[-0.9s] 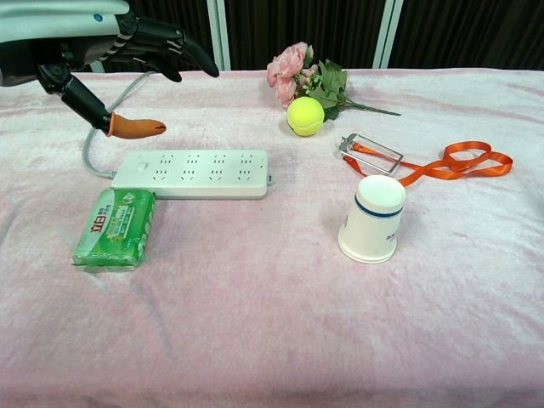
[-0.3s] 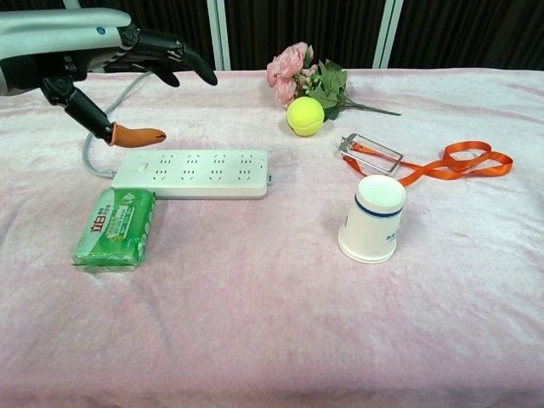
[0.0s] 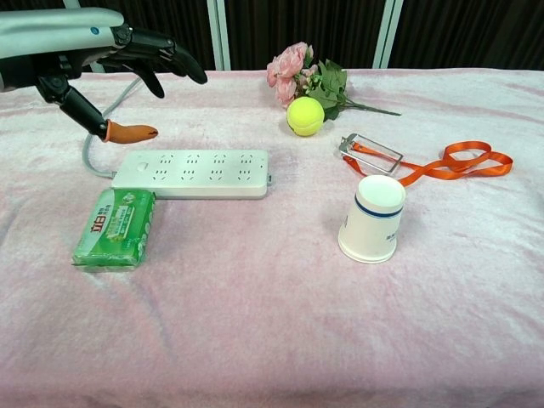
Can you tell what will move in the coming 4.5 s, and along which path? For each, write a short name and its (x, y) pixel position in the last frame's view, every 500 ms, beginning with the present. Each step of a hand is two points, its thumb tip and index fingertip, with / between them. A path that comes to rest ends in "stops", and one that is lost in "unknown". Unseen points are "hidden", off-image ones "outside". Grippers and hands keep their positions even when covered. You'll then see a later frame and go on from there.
five-fingered robot hand: (157, 133)/(204, 82) (108, 88)/(153, 50) (31, 119)/(61, 120) (67, 145)/(99, 142) (93, 160)/(124, 156) (106, 166)/(134, 163) (110, 169)/(139, 166) (107, 164)/(135, 156) (79, 125)/(110, 97) (63, 102)/(95, 62)

